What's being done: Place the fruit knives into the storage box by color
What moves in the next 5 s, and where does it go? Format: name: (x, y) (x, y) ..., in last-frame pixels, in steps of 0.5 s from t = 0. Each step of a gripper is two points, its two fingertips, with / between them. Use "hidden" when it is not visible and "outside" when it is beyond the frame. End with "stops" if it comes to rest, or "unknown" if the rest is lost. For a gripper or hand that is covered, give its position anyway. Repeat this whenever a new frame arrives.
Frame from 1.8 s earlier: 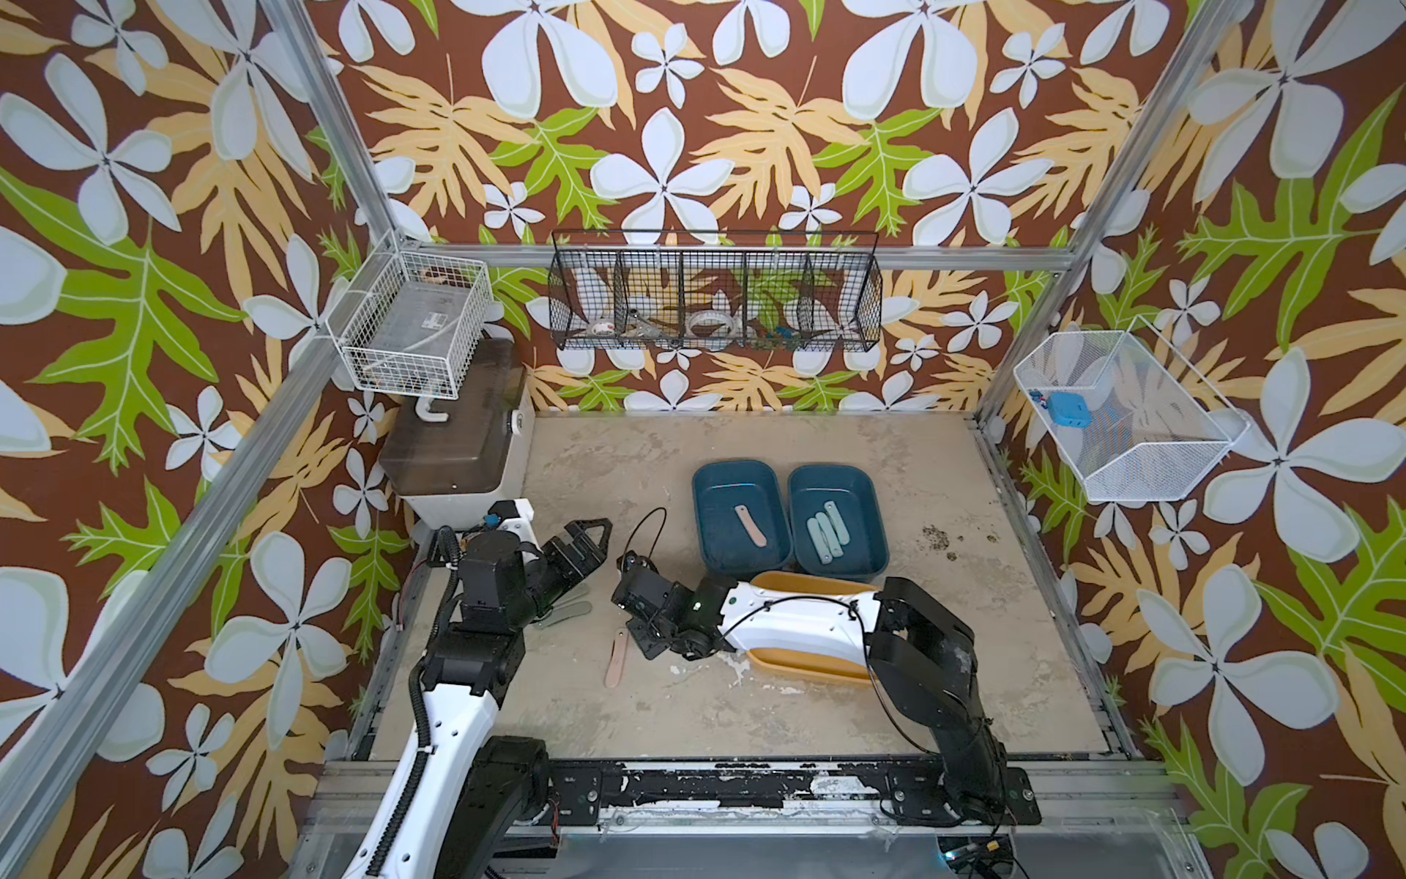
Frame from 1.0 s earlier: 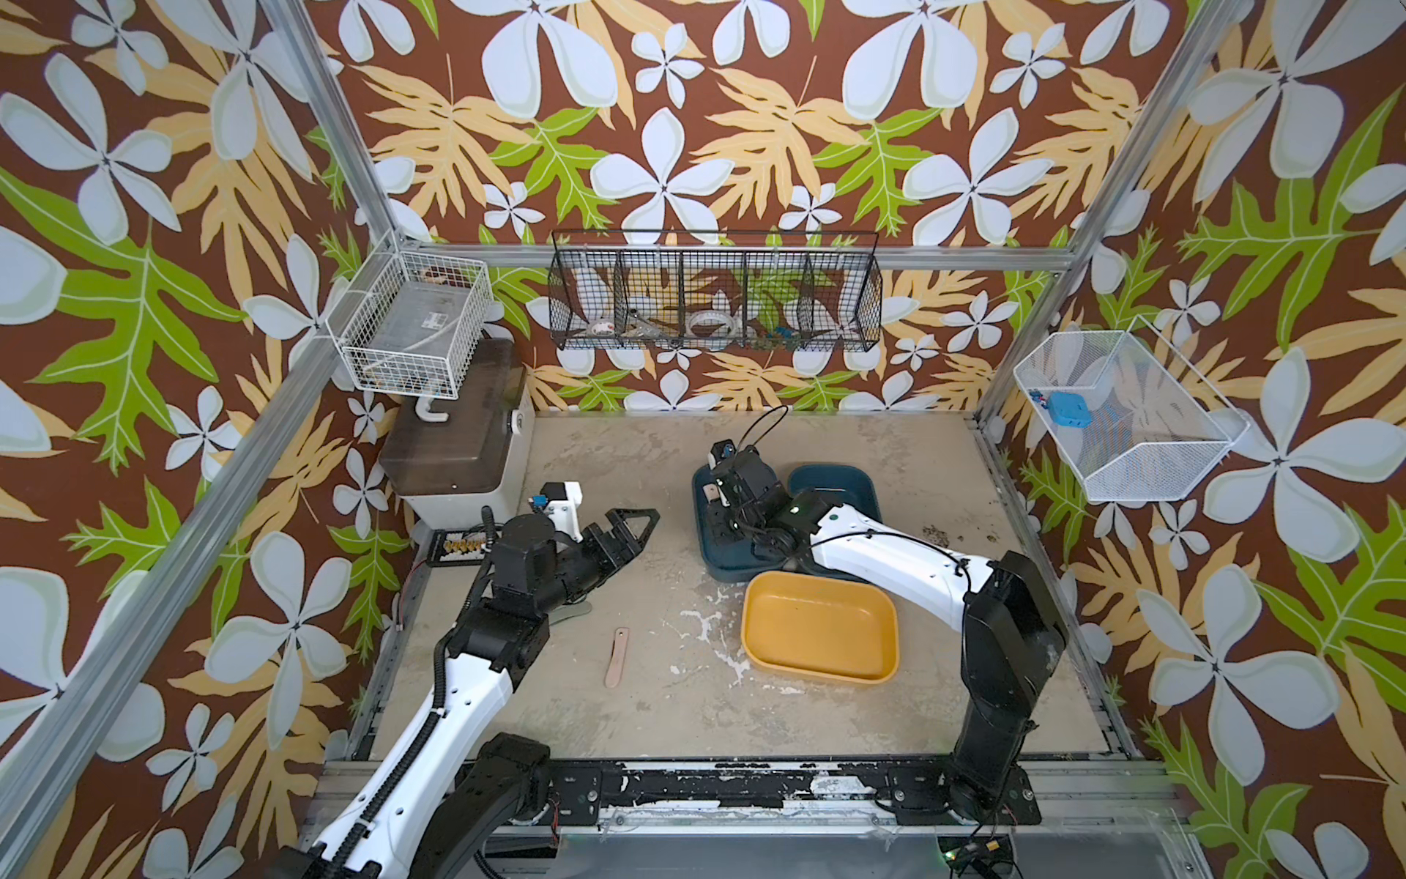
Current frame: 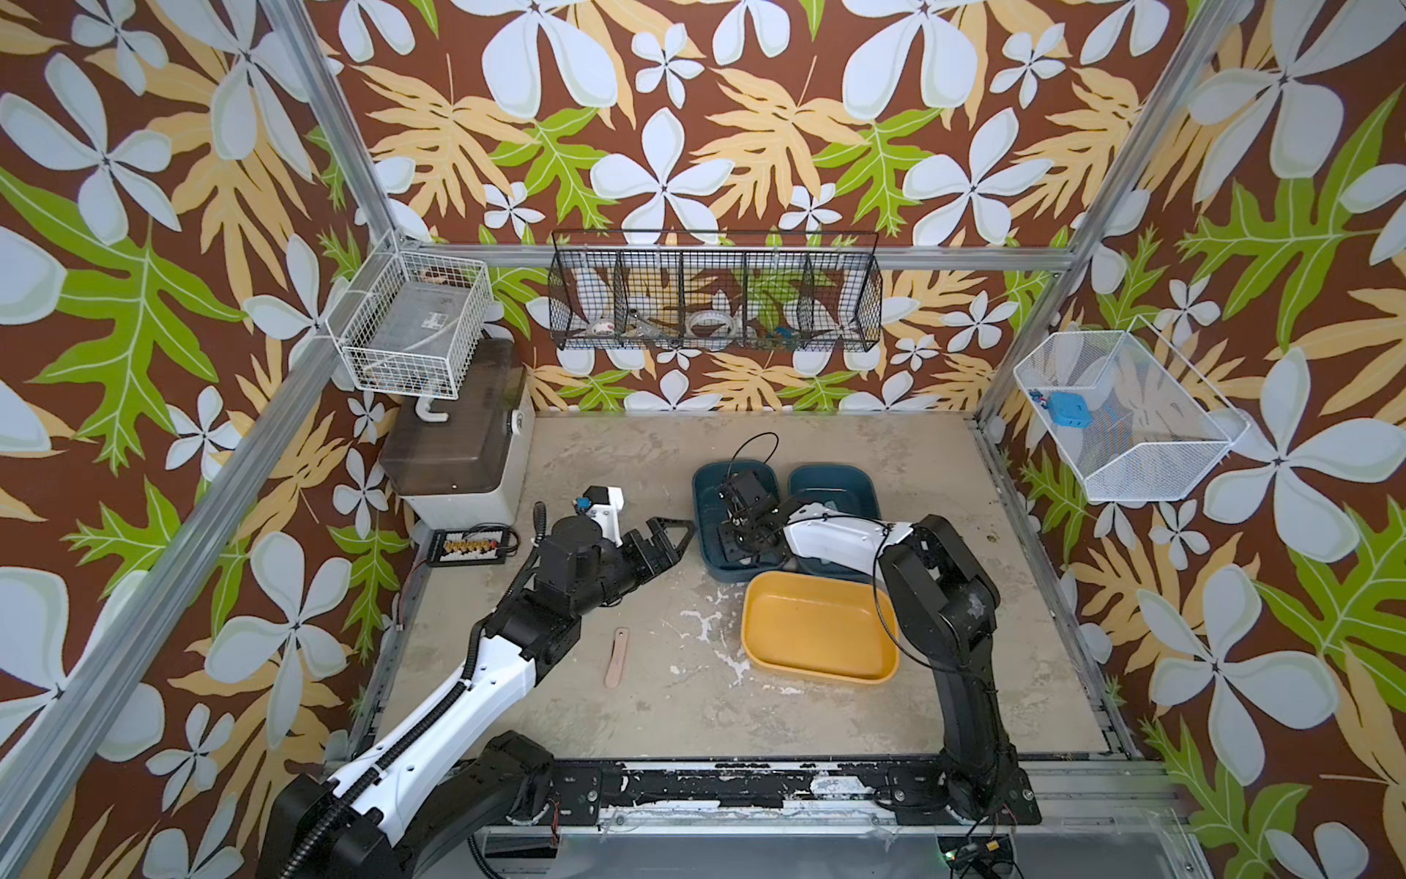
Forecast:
robot's left gripper: (662, 549)/(695, 526) (654, 557)/(687, 534) (606, 552)/(640, 524) (549, 536)/(583, 504) (540, 538)/(571, 505) (544, 543)/(574, 510) (545, 542)/(575, 509) stops
robot's right gripper: (729, 542)/(743, 538) (727, 531)/(745, 527) (699, 525)/(721, 518) (631, 611)/(658, 596) (606, 664)/(636, 646) (605, 664)/(634, 646) (629, 659)/(652, 643) (618, 659)/(638, 644) (615, 662)/(638, 644) (619, 650)/(643, 631) (621, 659)/(638, 645)

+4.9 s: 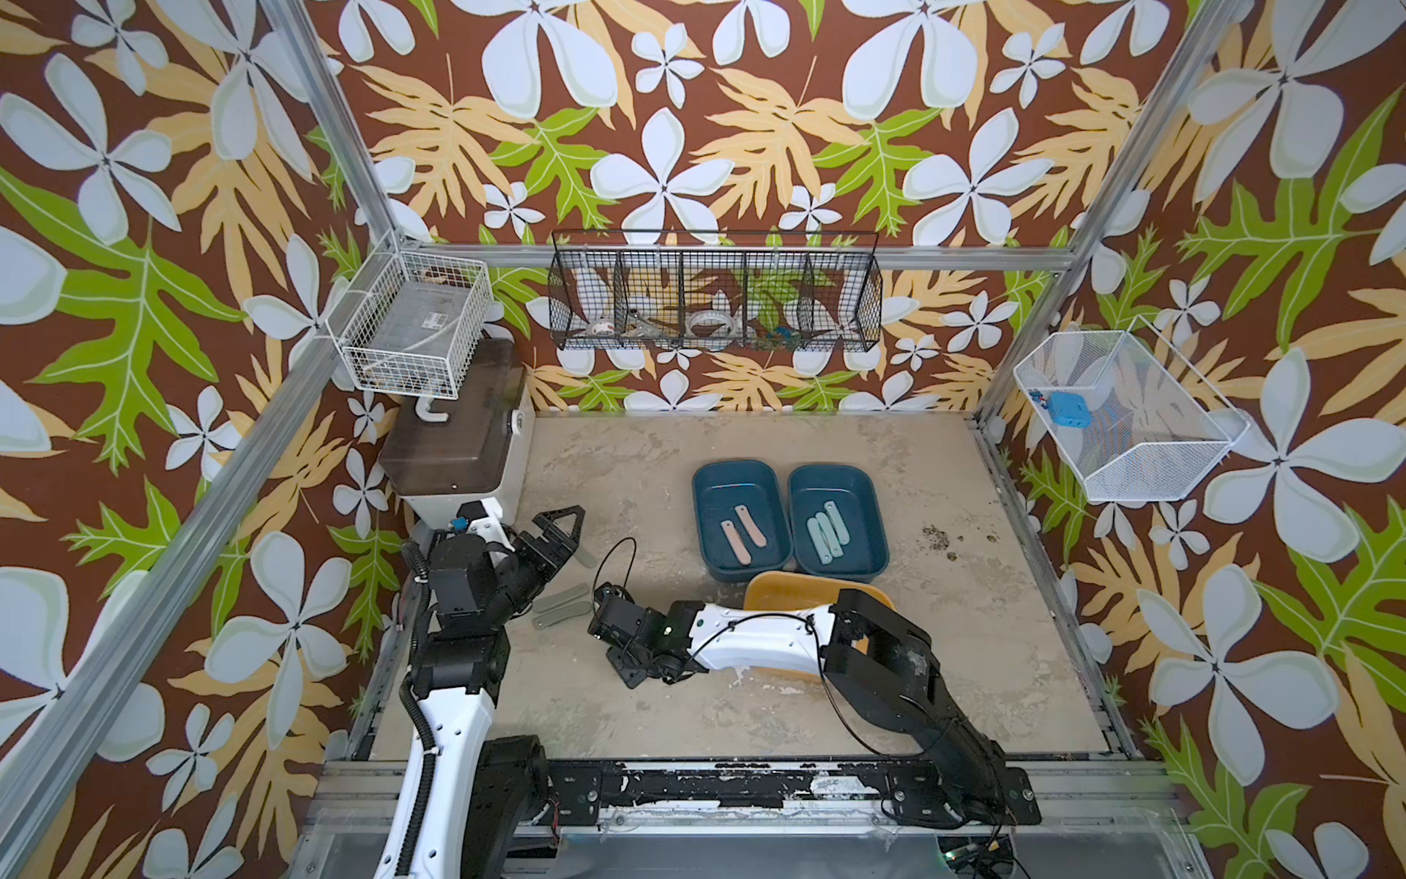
pink fruit knife: hidden hidden hidden (732, 490) (749, 492) hidden hidden (762, 514) hidden (762, 514) (762, 514)
robot's left gripper: (556, 543)/(581, 510) (556, 543)/(581, 510) (558, 534)/(582, 501) (602, 523)/(626, 494) (665, 522)/(694, 497) (672, 521)/(703, 497) (671, 520)/(701, 495) (668, 517)/(699, 492) (618, 508)/(649, 479) (526, 534)/(551, 494) (507, 541)/(530, 499)
robot's right gripper: (621, 660)/(640, 644) (624, 652)/(634, 643) (632, 599)/(642, 592) (695, 516)/(706, 512) (755, 495)/(766, 492) (754, 504)/(764, 500) (754, 511)/(765, 507) (750, 505)/(768, 498) (706, 499)/(726, 490) (613, 552)/(633, 535) (580, 563)/(598, 544)

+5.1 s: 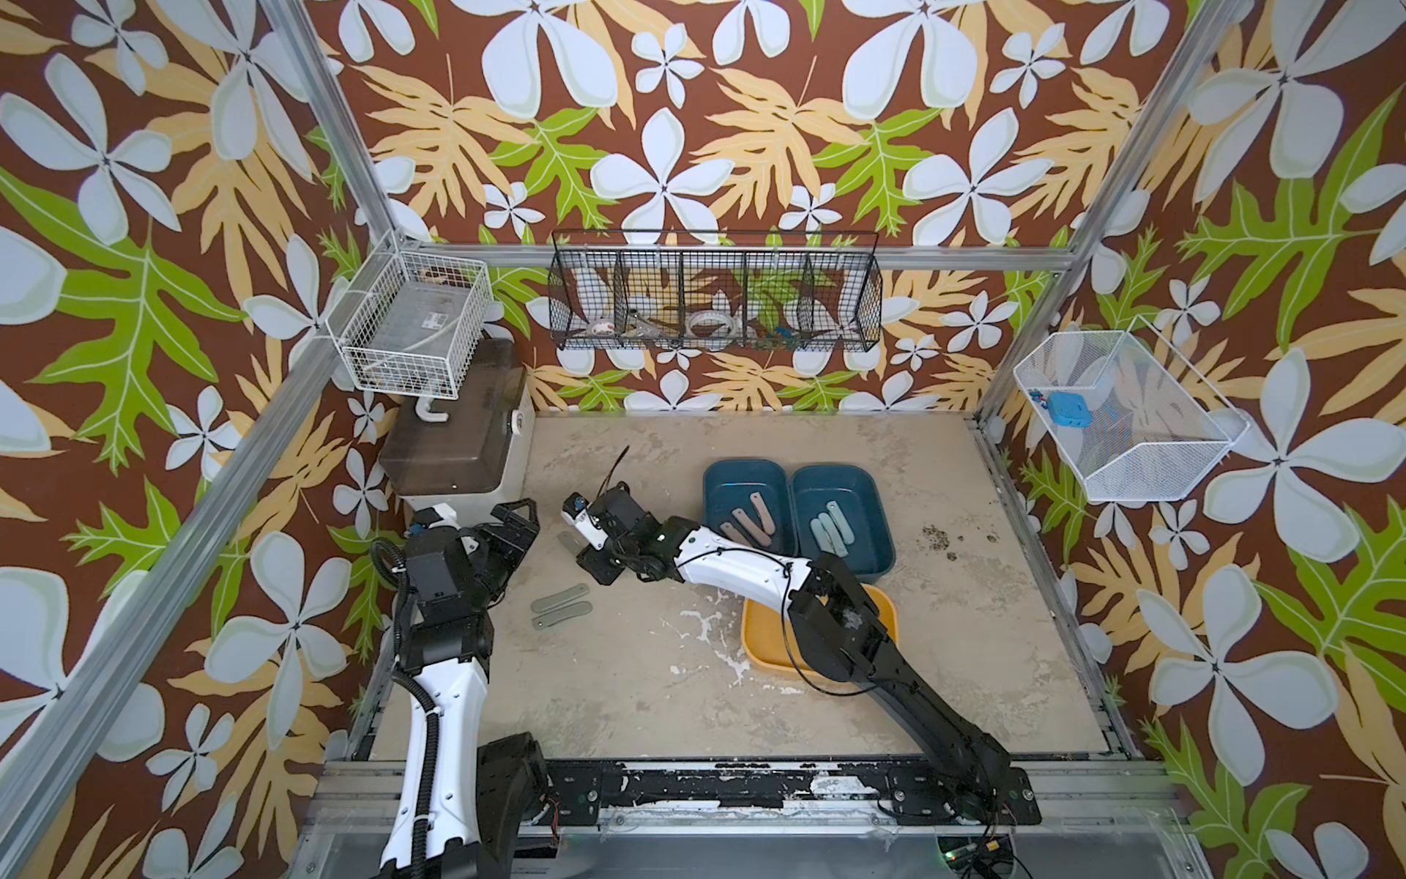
robot's left gripper: (508, 544)/(531, 502) (512, 550)/(533, 507) (514, 549)/(534, 506) (517, 549)/(535, 506) (518, 542)/(537, 500) (520, 545)/(539, 503) (541, 533)/(578, 499) (540, 521)/(589, 507) (553, 533)/(588, 528) (556, 532)/(581, 528) (568, 524)/(573, 523)
robot's right gripper: (577, 564)/(595, 545) (567, 577)/(583, 557) (572, 569)/(584, 555) (580, 566)/(584, 561) (598, 564)/(602, 558) (592, 562)/(608, 543) (654, 543)/(677, 527) (689, 545)/(721, 528) (726, 548)/(760, 532) (735, 557)/(770, 541) (735, 558)/(770, 542)

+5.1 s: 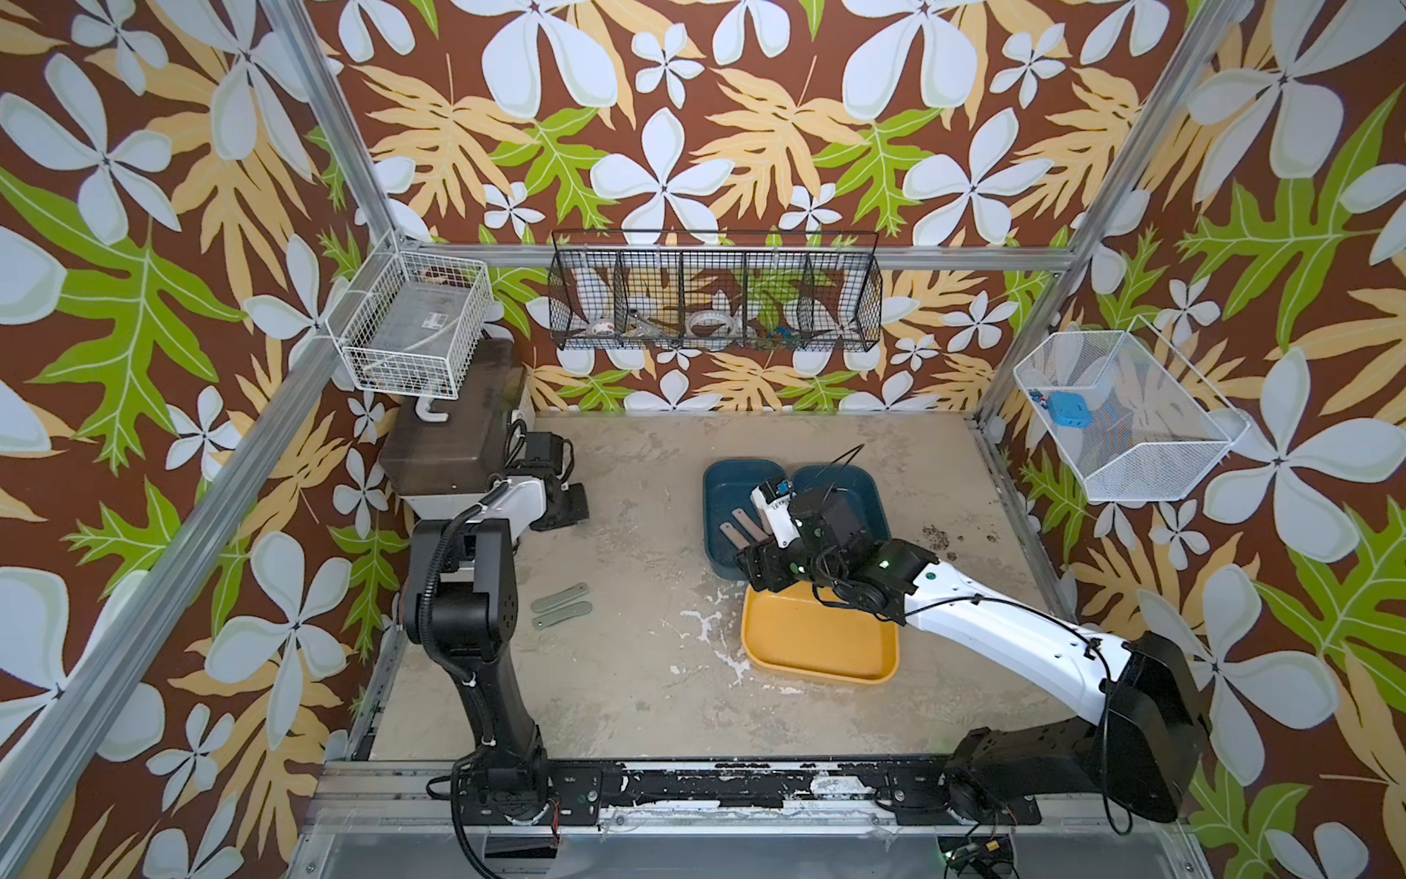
robot's left gripper: (572, 516)/(575, 516) (568, 513)/(596, 505) (571, 498)/(601, 489) (580, 501)/(606, 492) (584, 501)/(600, 496) (592, 499)/(602, 496) (603, 497)/(614, 494) (689, 512)/(701, 512) (760, 588)/(773, 591) (779, 619)/(792, 622) (775, 628)/(792, 632)
robot's right gripper: (735, 558)/(770, 542) (733, 562)/(768, 546) (731, 562)/(766, 546) (731, 562)/(766, 546) (731, 561)/(766, 544) (732, 559)/(767, 543) (738, 553)/(773, 539) (820, 536)/(857, 533) (840, 542)/(878, 543) stops

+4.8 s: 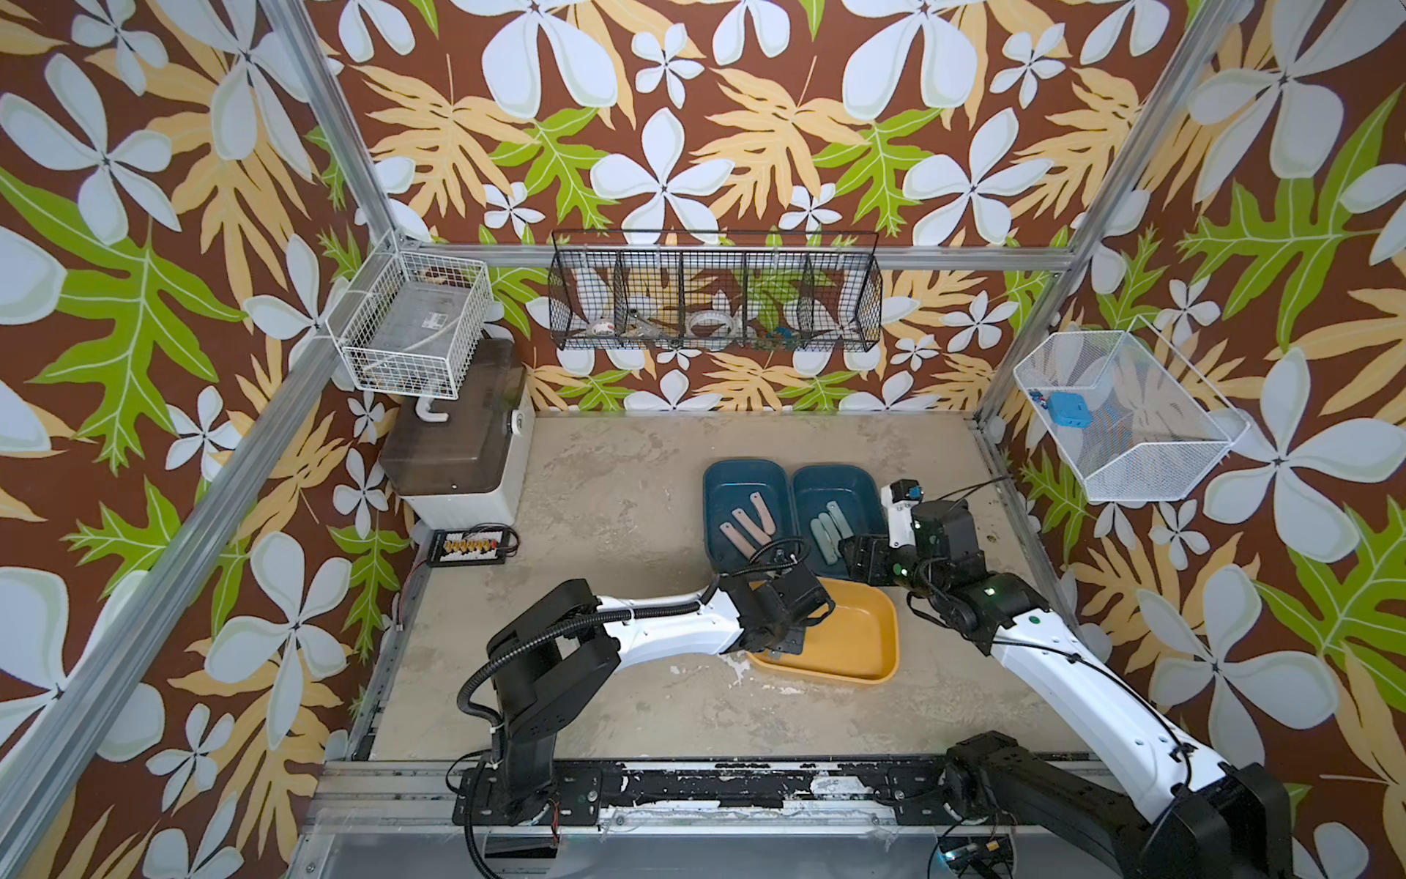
robot's left gripper: (776, 627)/(789, 630) (776, 619)/(806, 626) (688, 547)/(733, 542) (573, 578)/(615, 541) (565, 597)/(590, 548) (559, 607)/(578, 556) (555, 584)/(578, 536) (564, 567)/(598, 530) (555, 575)/(586, 556) (559, 574)/(582, 563) (565, 568)/(579, 562)
robot's right gripper: (839, 545)/(877, 546) (837, 547)/(874, 548) (813, 538)/(847, 538) (700, 593)/(730, 576) (689, 602)/(719, 584) (689, 600)/(720, 582) (692, 600)/(723, 581) (691, 595)/(722, 576) stops

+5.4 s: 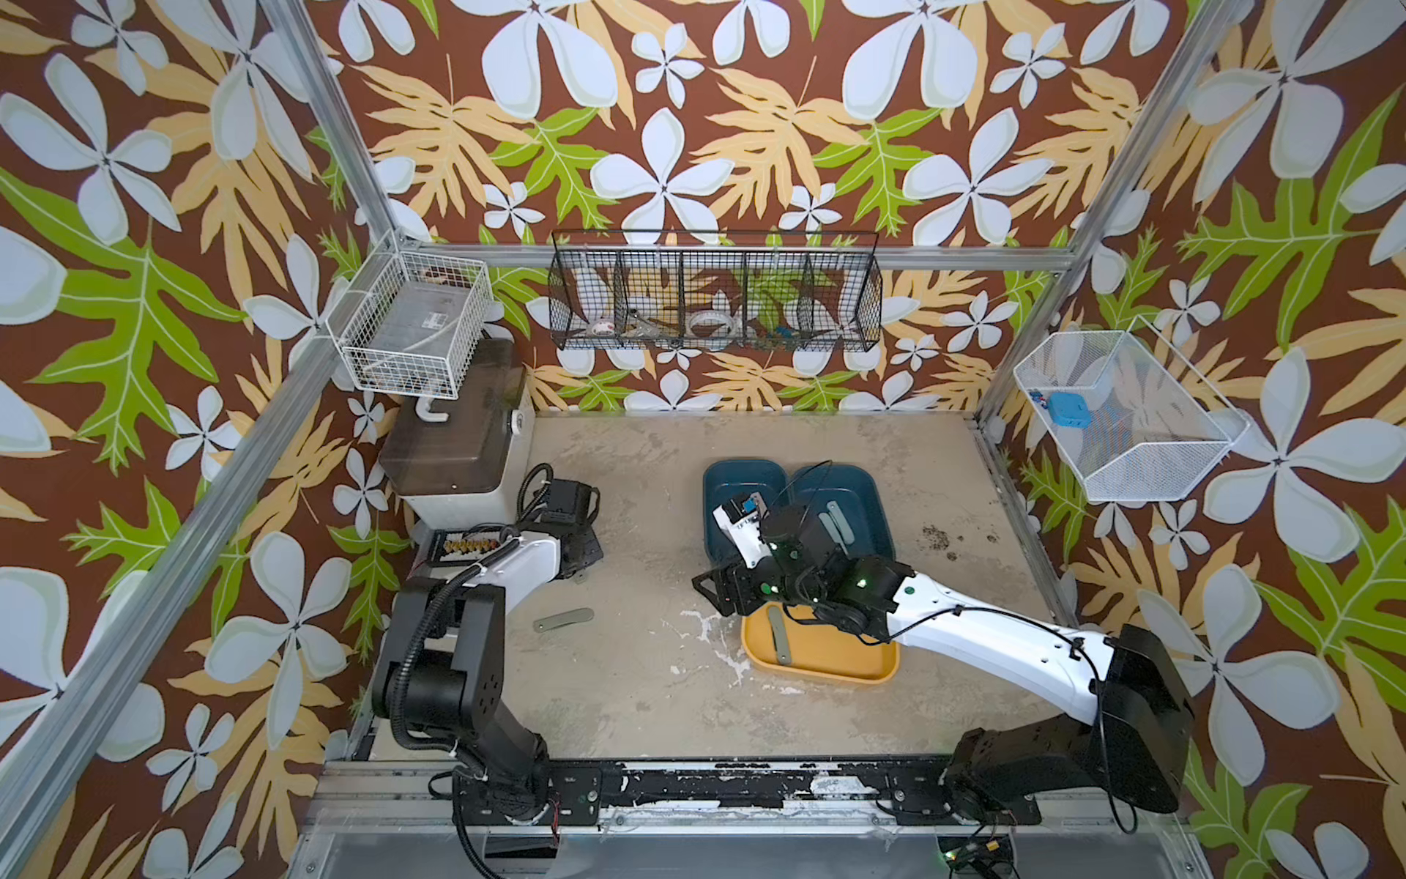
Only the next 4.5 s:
robot's left gripper: (569, 558)/(581, 553) (617, 532)/(629, 528) (720, 546)/(734, 544) (792, 597)/(806, 597) (807, 619)/(826, 620) (800, 597)/(829, 597) (659, 572)/(695, 553) (574, 619)/(597, 576) (569, 630)/(587, 584) (559, 618)/(579, 574)
robot's right gripper: (694, 583)/(725, 565) (723, 575)/(756, 559) (824, 566)/(861, 563) (848, 582)/(885, 583) (847, 577)/(883, 578) (851, 567)/(887, 568) (816, 561)/(847, 559) (730, 586)/(760, 574) stops

